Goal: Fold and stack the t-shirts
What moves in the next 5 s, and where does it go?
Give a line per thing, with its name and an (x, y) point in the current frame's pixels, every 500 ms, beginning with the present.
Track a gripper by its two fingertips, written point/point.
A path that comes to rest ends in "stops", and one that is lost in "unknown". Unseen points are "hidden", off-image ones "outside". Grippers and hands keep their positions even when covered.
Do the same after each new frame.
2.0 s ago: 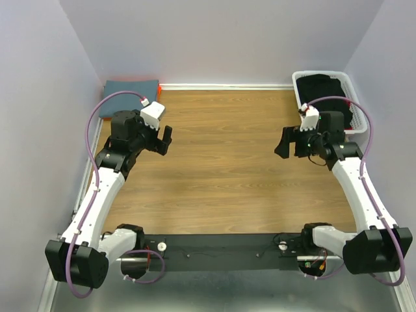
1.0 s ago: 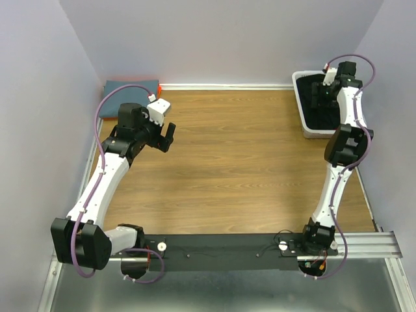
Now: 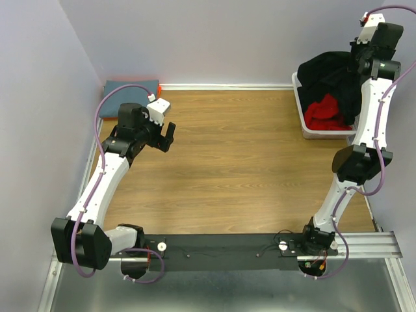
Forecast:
black t-shirt: (330, 84) (328, 94) (326, 103) (326, 103) (329, 91) (344, 54) (332, 44) (246, 125) (219, 163) (209, 178) (206, 161)
robot's left gripper: (153, 129)/(173, 139) (153, 129)/(173, 139) (153, 129)/(173, 139) (153, 130)/(174, 140) (154, 130)/(174, 140) (153, 129)/(174, 139) (150, 124)/(171, 133) (140, 113)/(161, 122) (175, 148)/(184, 167) (180, 183)/(184, 198) (168, 153)/(168, 153)
robot's right gripper: (353, 60)/(353, 60) (358, 51)/(358, 51) (327, 78)/(351, 75) (322, 101)/(336, 99) (347, 77)/(347, 77) (384, 21)/(384, 21) outside (244, 101)/(258, 88) (246, 154)/(260, 145) (248, 163)/(256, 160) (268, 137)/(268, 137)

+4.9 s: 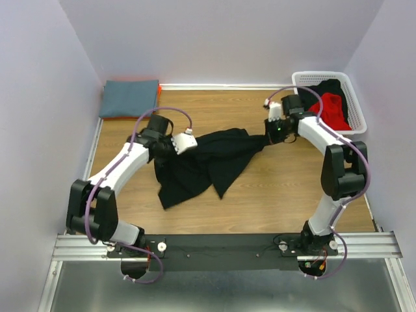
black t-shirt: (205, 162) (212, 155) (212, 155) (212, 155) (212, 151) (213, 148) (208, 137) (202, 103) (204, 91) (205, 110) (200, 80)
robot's left gripper: (168, 159)/(168, 159) (153, 134)/(162, 146) (157, 167)/(164, 179) (159, 176)/(166, 188) (156, 177)/(156, 177) (140, 146)/(140, 146) (131, 149)/(131, 149) (103, 65)/(103, 65) (51, 45)/(51, 45) (70, 31)/(70, 31) (98, 7)/(98, 7)
robot's right gripper: (264, 144)/(264, 144) (268, 124)/(280, 120) (239, 172)/(245, 165) (230, 188)/(236, 180) (243, 178)/(243, 178) (280, 130)/(280, 130) (295, 98)/(295, 98) (315, 37)/(315, 37) outside outside (323, 2)/(323, 2)

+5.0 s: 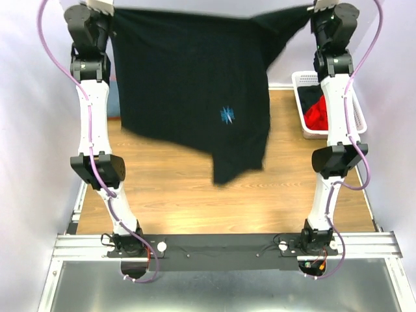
black t-shirt: (200, 80) (211, 23) (213, 94) (219, 89) (214, 125) (211, 139) (211, 139) (211, 142) (211, 156) (211, 158) (211, 162)
robot's left gripper: (98, 6)/(98, 6) outside (125, 81)/(125, 81) (116, 97)/(116, 97) (128, 167)/(134, 190) (131, 155)/(136, 167) (135, 151)/(138, 154) (133, 161)/(133, 162) (129, 170)/(130, 170) (136, 162)/(137, 162) (132, 179)/(132, 179)
robot's right gripper: (323, 2)/(323, 2) outside (305, 68)/(305, 68) (319, 78)/(319, 78) (302, 179)/(312, 155) (292, 152)/(298, 143) (276, 146)/(279, 143) (282, 163)/(285, 161) (288, 168)/(291, 165) (274, 144)/(276, 143) (287, 168)/(289, 167)

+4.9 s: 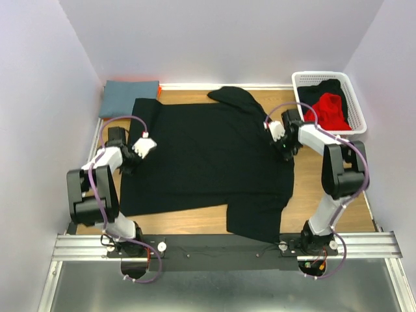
black t-shirt: (211, 161) (211, 166) (211, 166) (211, 170) (211, 173) (211, 173) (211, 173) (211, 173) (211, 173) (213, 170) (214, 165)
robot's left gripper: (133, 173)/(133, 173) (131, 160)/(131, 160) (135, 168)/(135, 168) (130, 183)/(130, 183) (126, 127)/(134, 133) (131, 123)/(139, 126) (126, 125)/(135, 128) (126, 123)/(134, 126) (129, 126)/(135, 128) (135, 126)/(135, 126) (132, 106)/(132, 106)
robot's right gripper: (284, 162)/(285, 160) (280, 141)/(282, 140) (278, 151)/(280, 150) (285, 162)/(288, 160) (271, 111)/(279, 107) (262, 118)/(271, 115) (260, 118)/(268, 115) (264, 116)/(264, 116) (264, 116)/(264, 116) (268, 110)/(268, 110) (274, 96)/(274, 96)

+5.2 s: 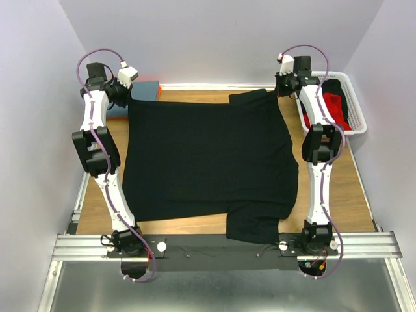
black t-shirt: (214, 161) (212, 160) (211, 167) (212, 174) stops
robot's left gripper: (131, 101)/(131, 101) (126, 103)/(126, 103) (126, 116)/(126, 116) (126, 129)/(126, 129) (126, 142)/(126, 142) (126, 143)/(126, 143) (123, 133)/(123, 133) (127, 150)/(127, 151) (122, 142)/(126, 148) (179, 94)/(185, 102) (229, 108)/(235, 113)
robot's right gripper: (275, 92)/(275, 92) (280, 88)/(280, 88) (280, 100)/(280, 100) (278, 118)/(278, 118) (276, 132)/(276, 132) (275, 134)/(275, 134) (279, 118)/(279, 118) (278, 134)/(278, 134) (277, 129)/(284, 126) (273, 115)/(279, 114) (271, 117)/(277, 117)

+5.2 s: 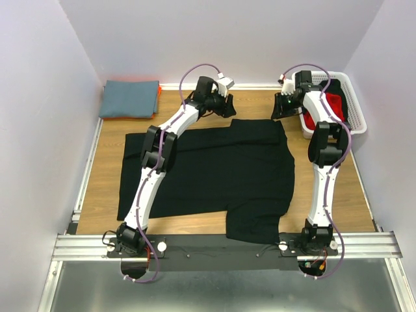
robot's left gripper: (228, 108)/(236, 111) (229, 113)/(236, 116) (234, 117)/(238, 118) (231, 116)/(237, 118) (232, 115)/(238, 117) (231, 116)/(237, 119) (232, 117)/(236, 118) (234, 118)/(234, 118) (231, 109)/(231, 109) (229, 129)/(229, 129) (232, 148)/(232, 148)
robot's right gripper: (271, 118)/(276, 118) (270, 122)/(275, 121) (269, 124)/(273, 123) (270, 123)/(270, 123) (269, 122)/(269, 122) (268, 122)/(268, 122) (268, 122)/(268, 122) (267, 121)/(267, 121) (269, 116)/(269, 116) (270, 128)/(270, 128) (272, 142)/(272, 142)

